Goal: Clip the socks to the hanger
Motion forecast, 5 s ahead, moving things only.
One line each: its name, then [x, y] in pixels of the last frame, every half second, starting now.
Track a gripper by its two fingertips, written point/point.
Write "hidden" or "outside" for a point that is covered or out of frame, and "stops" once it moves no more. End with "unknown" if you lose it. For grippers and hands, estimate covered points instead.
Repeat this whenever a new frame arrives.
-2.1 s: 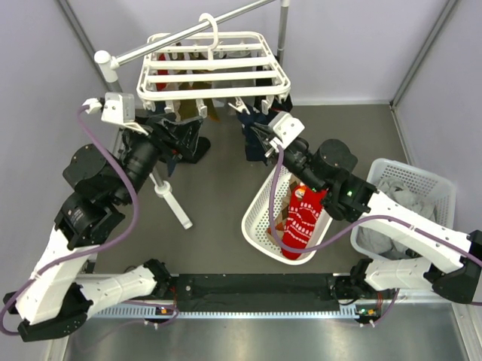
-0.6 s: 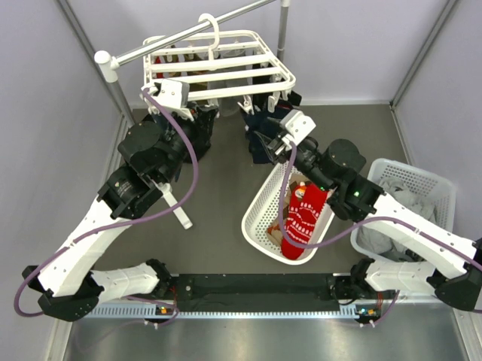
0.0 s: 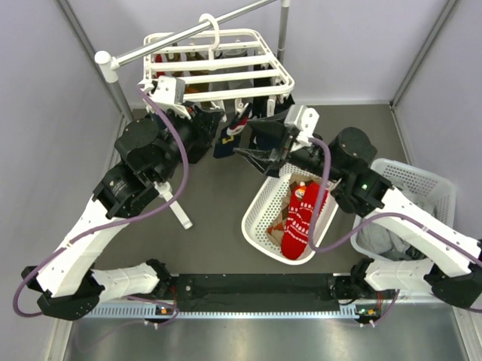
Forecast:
navy Santa sock: [233, 132] [254, 143] [250, 139] [251, 139] [248, 139] [246, 140] [244, 140] [247, 138] [247, 138] [245, 141] [243, 132]
robot's left gripper: [218, 110]/[221, 110] [223, 109]/[226, 110] [226, 110]/[229, 110] [226, 110]/[229, 110] [205, 108]/[222, 110] [207, 112]/[224, 111] [209, 111]/[219, 110] [214, 111]/[218, 110] [215, 109]/[217, 109] [213, 105]/[214, 105] [216, 105]/[216, 105]
robot's right gripper: [235, 146]/[246, 122] [224, 133]/[232, 120] [225, 121]/[232, 111] [227, 116]/[229, 114] [227, 118]/[228, 117] [226, 119]/[227, 117] [225, 119]/[227, 117] [225, 119]/[227, 117] [222, 131]/[233, 120] [230, 126]/[242, 112] [224, 128]/[235, 110]

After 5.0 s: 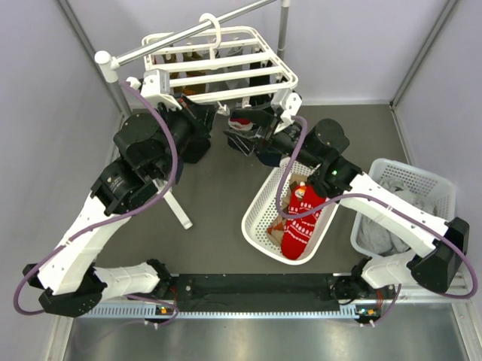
navy Santa sock: [242, 132] [248, 138] [247, 135] [249, 134] [252, 135] [255, 136] [256, 138] [247, 140] [245, 143] [247, 146] [246, 147]
robot's left gripper: [215, 105]/[215, 105] [220, 104]/[220, 104] [221, 103]/[221, 103] [214, 108]/[227, 107] [217, 110]/[243, 116] [218, 104]/[234, 108] [221, 103]/[229, 104] [220, 105]/[224, 105] stops
robot's right gripper: [224, 128]/[235, 111] [223, 124]/[232, 108] [225, 114]/[230, 107] [227, 116]/[228, 114] [228, 118]/[229, 116] [228, 116]/[229, 115] [226, 116]/[227, 114] [230, 147]/[244, 128] [290, 199]/[312, 190] [310, 197]/[326, 199] [312, 197]/[319, 198]

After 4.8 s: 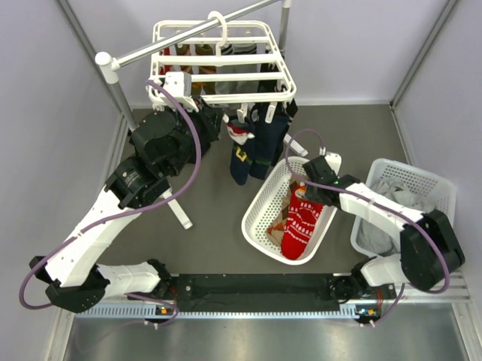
navy Santa sock: [241, 149] [247, 146] [245, 144] [246, 142] [248, 144] [250, 139] [255, 135] [259, 134] [261, 132] stops
red patterned Christmas sock: [302, 220] [302, 220] [301, 216] [301, 207] [290, 194] [262, 171] [244, 157] [243, 152] [245, 147] stops
robot's left gripper: [218, 108]/[222, 108] [222, 107]/[225, 107] [221, 106]/[225, 106] [222, 106]/[225, 106] [223, 106]/[226, 106] [226, 106]/[229, 106] [227, 106]/[231, 106] [227, 107]/[231, 107] [228, 107]/[231, 107] [229, 107]/[232, 107] [224, 107]/[228, 107]
robot's right gripper: [311, 195]/[321, 197] [313, 198]/[314, 198] [314, 195]/[314, 195] [310, 182]/[310, 182] [293, 179]/[294, 179] [260, 162]/[260, 161] [242, 150]/[242, 150] [245, 142]/[245, 142] [246, 134]/[247, 134] [245, 128]/[245, 128] [247, 128]/[248, 127]

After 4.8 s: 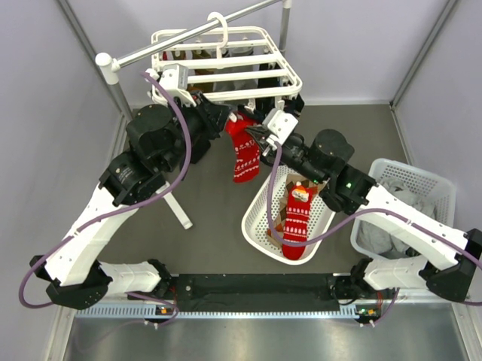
navy Santa sock: [264, 131] [265, 130] [265, 129] [265, 127] [264, 129] [269, 130] [272, 130] stops
red patterned Christmas sock: [244, 146] [244, 143] [243, 143] [243, 141] [243, 138] [249, 137] [252, 138] stops
robot's left gripper: [226, 107]/[229, 107] [225, 105]/[229, 105] [227, 106]/[231, 105] [225, 105]/[234, 104] [205, 107]/[232, 108] [168, 115]/[196, 120] [192, 112]/[218, 124] [205, 110]/[221, 122] [205, 101]/[220, 113] [213, 97]/[225, 108] [217, 103]/[230, 114]
robot's right gripper: [245, 127]/[246, 127] [245, 127]/[246, 127] [243, 122]/[243, 122] [244, 120]/[244, 119] [244, 119]/[245, 119] [251, 116]/[252, 115] [253, 121]/[253, 120] stops

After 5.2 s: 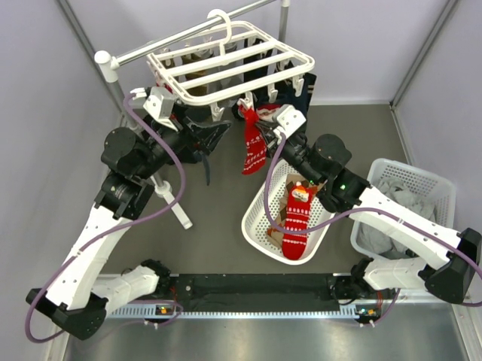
navy Santa sock: [274, 130] [273, 131] [273, 131] [273, 131] [273, 132] [272, 132] [266, 134] [268, 138] [267, 135] stops
red patterned Christmas sock: [254, 139] [255, 142] [255, 141] [255, 141] [254, 141] [254, 141] [241, 137] [247, 145] [246, 141] [248, 142] [242, 140]
robot's left gripper: [215, 108]/[230, 120] [208, 104]/[225, 116] [211, 103]/[225, 113] [215, 104]/[229, 115] [216, 101]/[225, 109] [217, 104]/[223, 109] [215, 108]/[219, 110] stops
robot's right gripper: [256, 122]/[257, 122] [256, 122]/[257, 122] [256, 122]/[257, 122] [256, 122]/[257, 122] [256, 122]/[257, 122] [257, 125]/[259, 123] [272, 142]/[287, 130] [297, 181]/[313, 178] [302, 190]/[310, 192] [299, 193]/[302, 195] [307, 192]/[307, 192]

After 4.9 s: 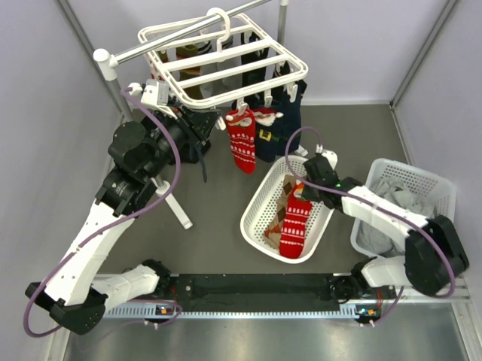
red patterned Christmas sock: [242, 140] [247, 140] [246, 137] [246, 138] [252, 141] [252, 141] [253, 141] [253, 141] stops
red patterned Christmas sock: [295, 220] [296, 208] [265, 183] [245, 164] [239, 157] stops
robot's right gripper: [306, 193]/[306, 193] [299, 184]/[299, 183] [265, 162]/[265, 162] [243, 147]/[243, 147] [235, 138]/[236, 138] [234, 137]/[235, 136] [236, 136]/[236, 136] [236, 137]/[236, 137] [236, 136]/[236, 135] [235, 136]/[236, 135] [235, 131]/[235, 131]

